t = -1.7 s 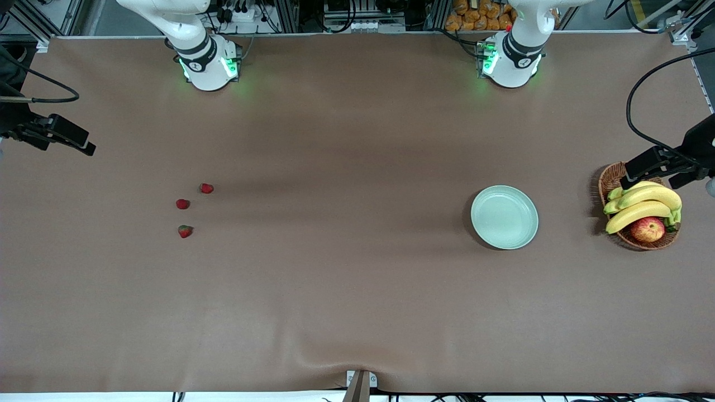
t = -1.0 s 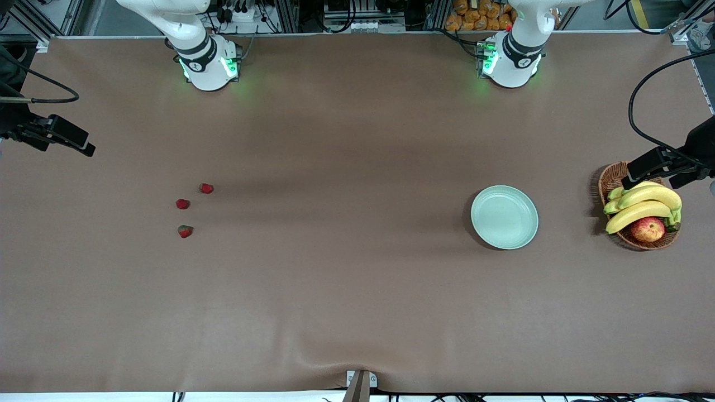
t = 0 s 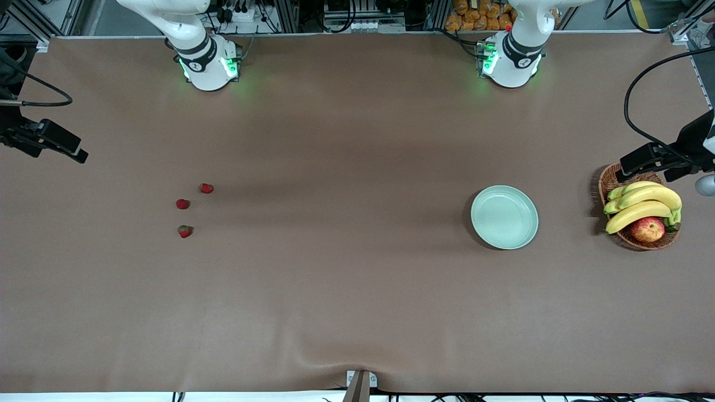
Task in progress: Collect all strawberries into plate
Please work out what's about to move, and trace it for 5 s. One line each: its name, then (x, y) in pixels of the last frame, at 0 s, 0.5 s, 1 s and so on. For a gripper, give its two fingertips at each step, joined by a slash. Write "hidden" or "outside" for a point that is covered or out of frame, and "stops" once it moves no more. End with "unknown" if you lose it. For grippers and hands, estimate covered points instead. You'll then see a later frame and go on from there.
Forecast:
robot's left gripper: (619, 179)/(664, 178) (617, 178)/(663, 176) (616, 177)/(662, 176) (616, 177)/(662, 176) (614, 177)/(660, 175) (613, 177)/(659, 176) (612, 177)/(658, 176) (611, 178)/(657, 177) (606, 178)/(652, 177) stops
robot's right gripper: (42, 154)/(85, 159) (48, 150)/(91, 154) (59, 150)/(102, 153) (84, 197)/(124, 202) (110, 213)/(146, 217) (136, 213)/(168, 219) (138, 215)/(169, 222) (160, 227)/(186, 238) (167, 228)/(191, 240) (175, 227)/(195, 237) (185, 225)/(194, 229)

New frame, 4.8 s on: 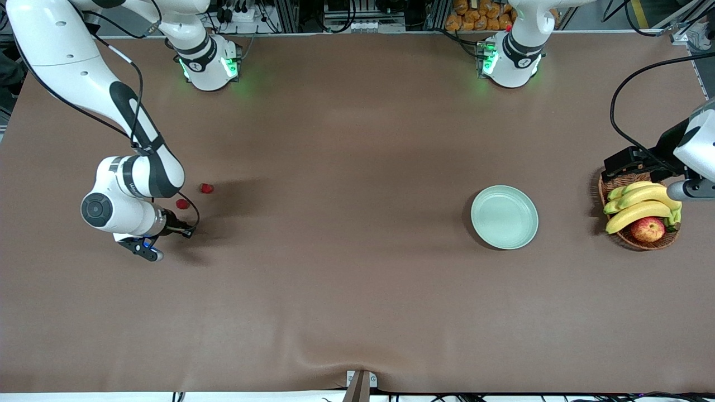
red strawberry with green cap: hidden hidden (296, 226) (314, 227) (332, 229) (345, 230) (346, 230) (346, 230) hidden hidden hidden
robot's left gripper: (604, 179)/(649, 179) (605, 180)/(650, 179) (603, 181)/(648, 181) (593, 184)/(637, 184) (562, 185)/(605, 187) (551, 185)/(593, 188) (492, 181)/(532, 182) (430, 190)/(466, 195) (382, 203)/(415, 206) (354, 217)/(384, 219) (336, 218)/(365, 221)
robot's right gripper: (184, 226)/(193, 230) (208, 226)/(217, 230) (294, 221)/(302, 226) (341, 224)/(349, 230) (334, 229)/(352, 243) (267, 236)/(290, 255) (187, 223)/(213, 237) (161, 202)/(187, 212) (171, 197)/(195, 206) stops

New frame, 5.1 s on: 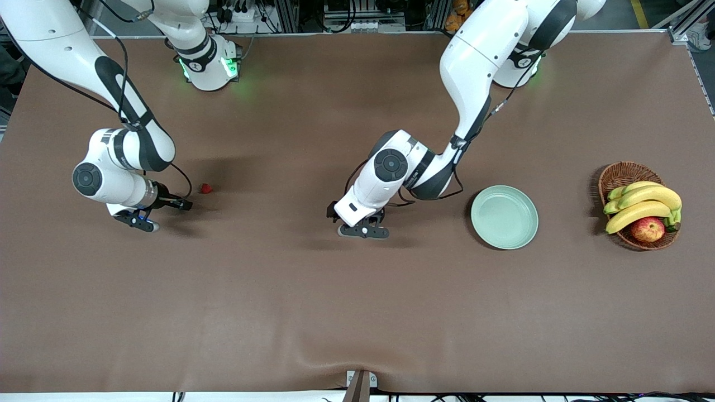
robot's left gripper: (335, 220)/(364, 222) (335, 223)/(364, 226) (335, 224)/(359, 227) (340, 232)/(359, 234) (338, 231)/(351, 232) (340, 231)/(350, 233) (374, 235)/(385, 236) (425, 230)/(436, 231) (470, 230)/(480, 231) (493, 227)/(503, 228) (483, 226)/(511, 229)
robot's right gripper: (173, 199)/(190, 205) (181, 201)/(190, 204) (211, 212)/(219, 216) (241, 215)/(248, 220) (242, 216)/(249, 221) (256, 218)/(263, 224) (274, 218)/(281, 225) (305, 225)/(310, 232) (345, 242)/(349, 251) (363, 251)/(367, 262) (334, 244)/(346, 269)

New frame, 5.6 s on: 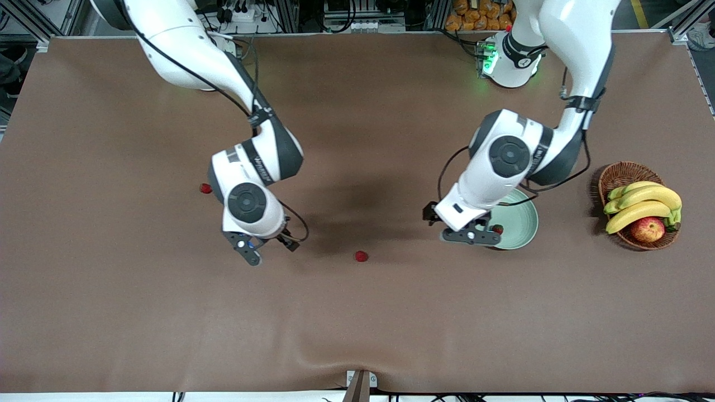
red strawberry: (361, 256) (361, 256) (361, 256) (361, 256) (361, 256) (361, 256) (363, 258) (366, 261) hidden hidden (512, 228)
robot's left gripper: (431, 223)/(464, 226) (388, 236)/(420, 237) (363, 247)/(392, 249) (353, 253)/(382, 255) (348, 250)/(376, 253) (353, 252)/(374, 255) (357, 254)/(366, 255) (366, 257)/(375, 258) (421, 252)/(431, 253) (481, 232)/(491, 233) (516, 226)/(526, 228)
robot's right gripper: (268, 218)/(290, 241) (208, 206)/(232, 226) (186, 194)/(210, 208) (187, 185)/(211, 198) (191, 181)/(213, 193) (201, 185)/(209, 190) (205, 191)/(213, 196) (223, 193)/(231, 197) (236, 194)/(244, 199) (293, 199)/(300, 207) (354, 218)/(360, 226)

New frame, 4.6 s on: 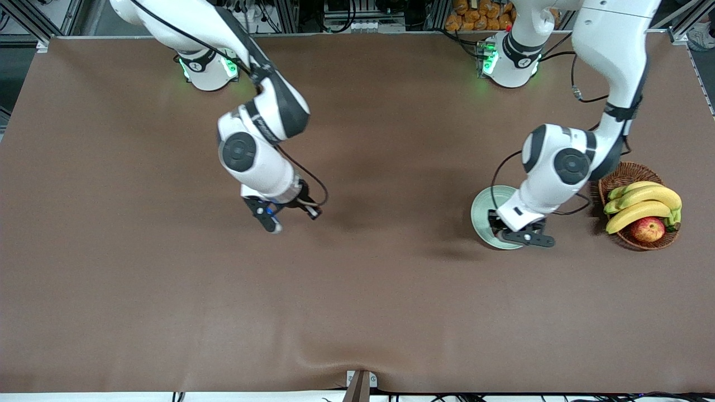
red strawberry: hidden (512, 228) (490, 208) (487, 209) (484, 210) (483, 211) (483, 211) (483, 211) (483, 211) (483, 211) hidden
robot's left gripper: (497, 231)/(507, 232) (512, 225)/(523, 227) (500, 224)/(530, 230) (470, 228)/(503, 234) (413, 224)/(445, 227) (371, 228)/(401, 231) (350, 223)/(378, 224) (355, 225)/(380, 228) (361, 227)/(379, 229) (369, 227)/(380, 228) (408, 236)/(420, 237)
robot's right gripper: (313, 204)/(320, 212) (363, 222)/(369, 230) (363, 217)/(374, 230) (312, 211)/(337, 230) (214, 218)/(244, 234) (126, 202)/(160, 213) (56, 162)/(95, 162) (55, 144)/(97, 144) (58, 142)/(100, 142) (48, 139)/(91, 140) (45, 140)/(88, 141)

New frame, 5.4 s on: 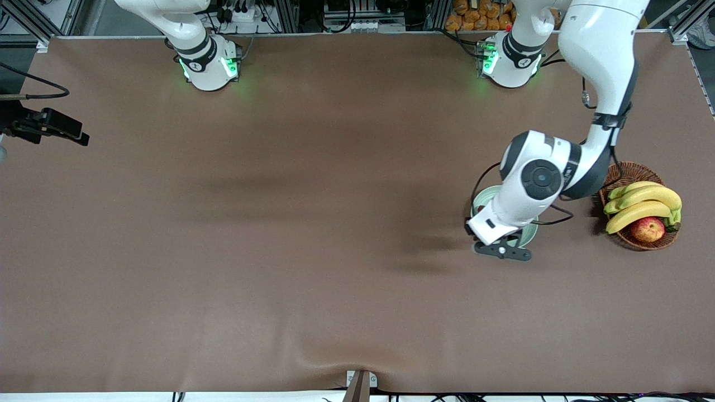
robot's left gripper: (477, 237)/(490, 239) (518, 232)/(530, 234) (505, 229)/(522, 233) (501, 233)/(532, 240) (505, 238)/(538, 244) (527, 242)/(563, 248) (573, 214)/(616, 222) (604, 181)/(652, 181) (638, 166)/(687, 164) (640, 159)/(691, 158) (627, 159)/(677, 161)

